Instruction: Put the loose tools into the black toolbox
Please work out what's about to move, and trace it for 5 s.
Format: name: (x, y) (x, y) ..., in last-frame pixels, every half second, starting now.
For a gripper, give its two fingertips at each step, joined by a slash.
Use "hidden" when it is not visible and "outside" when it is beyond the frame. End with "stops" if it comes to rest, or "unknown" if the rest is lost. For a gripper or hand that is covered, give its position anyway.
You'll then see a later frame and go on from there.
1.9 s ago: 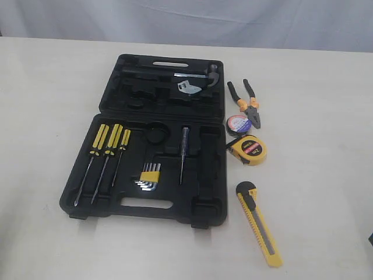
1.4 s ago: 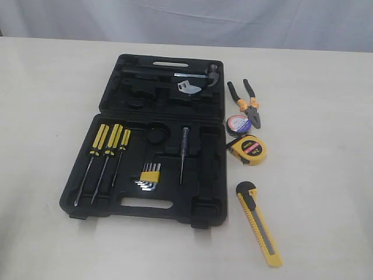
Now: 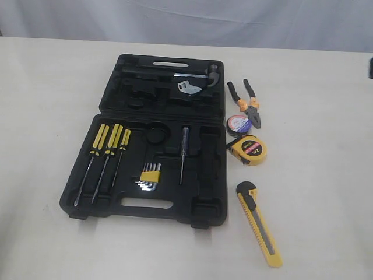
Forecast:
yellow tape measure: (248, 150) (248, 150) (248, 150) (249, 150) (253, 150) (237, 125) (205, 91) (208, 97) (208, 100) (207, 101) (207, 103)
robot's right gripper: outside (266, 129)/(266, 129) (239, 152)/(273, 137) (237, 161)/(266, 142) (241, 169)/(264, 154) (237, 134)/(268, 125) (185, 93)/(215, 93) (191, 102)/(220, 103) (190, 106)/(225, 107) (187, 81)/(223, 83) (216, 86)/(216, 86)

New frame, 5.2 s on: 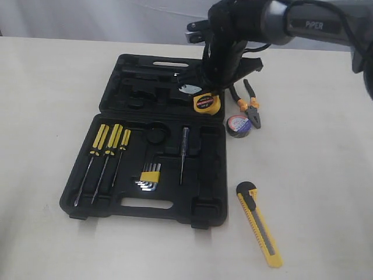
yellow tape measure: (206, 103) (205, 105) (205, 105) (205, 105) (205, 105) (205, 105) (205, 105) (205, 105) (205, 105) (204, 105) (199, 106)
roll of electrical tape: (238, 126) (238, 126) (238, 126) (238, 126) (238, 126) (238, 126) (238, 126) (238, 126) (238, 126) (237, 128) (230, 124)
black toolbox: (152, 142) (152, 142) (152, 142) (152, 142) (152, 142) (152, 142) (152, 142) (152, 142) (152, 142) (150, 142) (142, 141)
robot's right gripper: (213, 93)/(213, 93) (212, 102)/(212, 102) (209, 102)/(209, 102) (219, 73)/(219, 73) (263, 99)/(263, 99) (243, 115)/(243, 115) (238, 121)/(265, 109) (237, 127)/(258, 109) (236, 125)/(256, 107) (231, 137)/(250, 119) (220, 141)/(235, 124)

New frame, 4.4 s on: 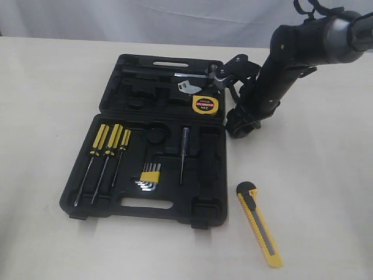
roll of electrical tape: (238, 127) (231, 131) (224, 94) (181, 114) (146, 130) (148, 129) (149, 129) (148, 131) stops
black toolbox: (152, 142) (142, 141) stops
robot's right gripper: (234, 136)/(253, 118) (220, 142)/(236, 123) (213, 103)/(231, 84) (119, 120)/(142, 102) (128, 141)/(149, 124) (132, 140)/(152, 123) (129, 141)/(154, 120) (138, 120)/(139, 120) (138, 131)/(138, 131) (137, 135)/(137, 135) (134, 117)/(134, 117)

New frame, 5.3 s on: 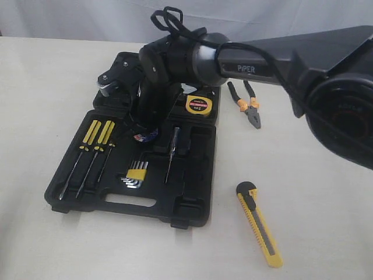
robot's right gripper: (140, 136)/(140, 136) (138, 116)/(138, 116) (156, 73)/(156, 73) (243, 116)/(243, 116) (272, 180)/(273, 180) (268, 193)/(268, 193) (273, 227)/(307, 215) (255, 211)/(290, 199) (240, 215)/(273, 205) (236, 219)/(269, 211) (235, 218)/(264, 211)

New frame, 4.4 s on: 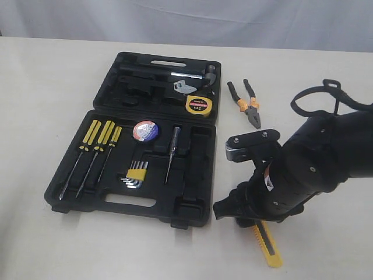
yellow utility knife: (259, 224) (258, 225) (258, 226) (199, 153) (195, 158) stops
robot's right gripper: (238, 219)/(271, 211) (234, 218)/(266, 211) (243, 216)/(260, 213) (192, 140)/(209, 143) (187, 145)/(203, 149) (180, 142)/(210, 147) (185, 142)/(204, 145) (201, 150)/(201, 149) (201, 150)/(201, 150) (192, 162)/(192, 162) (240, 92)/(240, 92)

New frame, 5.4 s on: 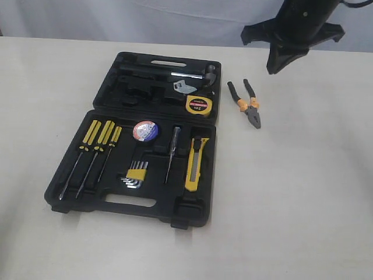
orange and black pliers: (247, 104) (247, 104) (247, 104) (247, 104) (247, 104) (249, 102) (239, 93) (207, 80) (174, 66) (145, 66) (132, 78)
robot's right gripper: (270, 70)/(270, 70) (259, 100)/(279, 97) (249, 116)/(273, 112) (240, 119)/(263, 116) (245, 120)/(259, 118) (248, 116)/(262, 114) (254, 117)/(269, 115) (252, 93)/(267, 90) (189, 85)/(197, 73) (149, 72)/(155, 57) (150, 98)/(155, 84)

